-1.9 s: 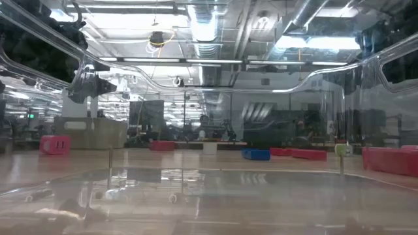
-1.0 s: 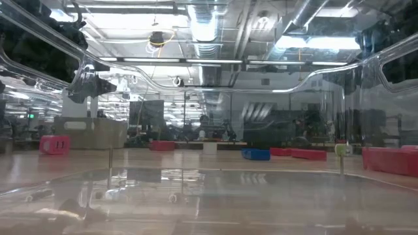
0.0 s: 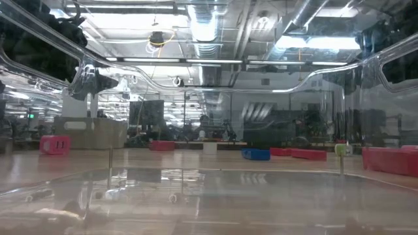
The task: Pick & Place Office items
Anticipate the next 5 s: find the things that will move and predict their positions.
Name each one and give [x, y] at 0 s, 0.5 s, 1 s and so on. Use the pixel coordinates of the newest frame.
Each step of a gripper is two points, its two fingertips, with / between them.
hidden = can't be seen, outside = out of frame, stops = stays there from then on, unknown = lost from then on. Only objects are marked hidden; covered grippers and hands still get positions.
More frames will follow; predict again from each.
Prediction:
robot's left gripper: [119, 84]/[112, 66] [124, 42]/[117, 18] [120, 20]/outside [123, 18]/outside [132, 22]/outside [137, 28]/outside outside outside outside outside outside
robot's right gripper: [320, 79]/[320, 79] [320, 79]/[320, 79] [318, 75]/[318, 75] [325, 15]/[325, 15] outside outside [332, 15]/[332, 15] [332, 12]/[332, 12] [330, 23]/[330, 23] outside outside/[305, 8]

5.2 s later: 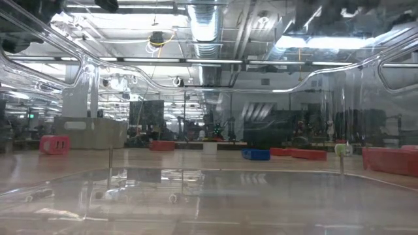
green and white charger: [341, 149] [341, 149] [341, 149] [341, 149] [341, 149] [341, 149] [340, 149] [335, 145] [288, 55] [291, 3] hidden
robot's right gripper: [295, 33]/[311, 34] [337, 96]/[351, 87] [340, 122]/[359, 121] [337, 143]/[356, 142] [333, 154]/[352, 152] [333, 151]/[348, 150] [340, 152]/[349, 151] [322, 146]/[329, 146] [276, 50]/[278, 62] outside outside

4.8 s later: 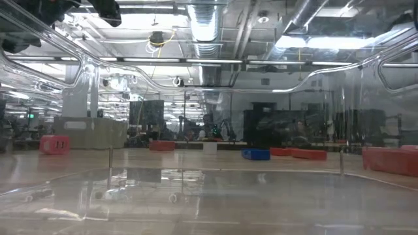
green and white charger: hidden [265, 49] [271, 65] [285, 109] [283, 116] [276, 137] [281, 140] [274, 148] [262, 160] stops
clear plastic bin: [219, 140] [219, 140] [219, 140] [219, 140] [219, 140] [218, 130] [217, 136] [219, 138] [221, 138] stops
robot's right gripper: outside [256, 47]/[253, 66] [276, 81]/[270, 93] [276, 120]/[271, 127] [273, 127]/[269, 133] [277, 170]/[272, 170] [277, 153]/[271, 156] [277, 154]/[270, 156] [266, 142]/[260, 146] [237, 58]/[236, 73] [194, 65]/[199, 68]

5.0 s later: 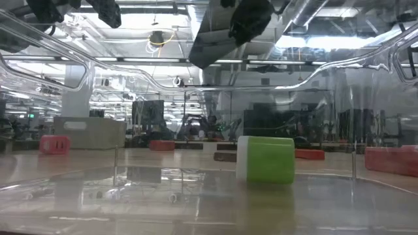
pink and white charger: [410, 152] [410, 152] [410, 152] [410, 152] [410, 152] [410, 152] [410, 152] [410, 152] [410, 152] [408, 151] [399, 148]
robot's right gripper: [194, 65]/[199, 68] [178, 74]/[178, 74] [159, 72]/[159, 72] [150, 79]/[150, 79] [149, 76]/[149, 76] [207, 82]/[207, 82] [332, 5]/[332, 5] outside [371, 71]/[381, 71] [402, 124]/outside [400, 136]/outside

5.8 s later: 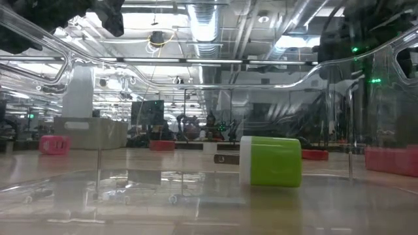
green and white charger: [269, 162] [269, 162] [269, 162] [269, 162] [269, 162] [269, 162] [269, 162] [269, 162] [269, 162] [266, 162] [261, 161]
pink and white charger: [385, 142] [380, 136] [375, 131] [370, 126] hidden hidden hidden [330, 56] [344, 69] [336, 110] [332, 160]
robot's right gripper: [406, 166]/outside [409, 166]/outside outside [356, 130]/[364, 128] [292, 56]/[297, 65] outside outside/[269, 4] [308, 64]/[303, 78] [336, 87]/[327, 95] [322, 88]/[309, 98] outside/[283, 16]

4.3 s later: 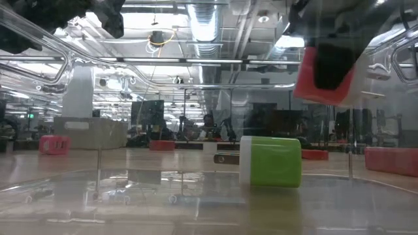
green and white charger: [269, 162] [261, 161] stops
pink and white charger: [331, 78] [343, 159] [316, 162] stops
red rectangular block: [393, 161] [393, 161] [393, 161] [393, 161] [393, 161] [394, 159] [397, 155] [393, 149] [387, 134] [331, 106] [276, 77]
robot's right gripper: [324, 90]/[315, 97] [300, 72]/[295, 84] outside [401, 71]/[415, 71] [385, 104]/[408, 111] [397, 142]/outside [415, 176]/outside [406, 172]/outside [391, 154]/[400, 155] outside outside

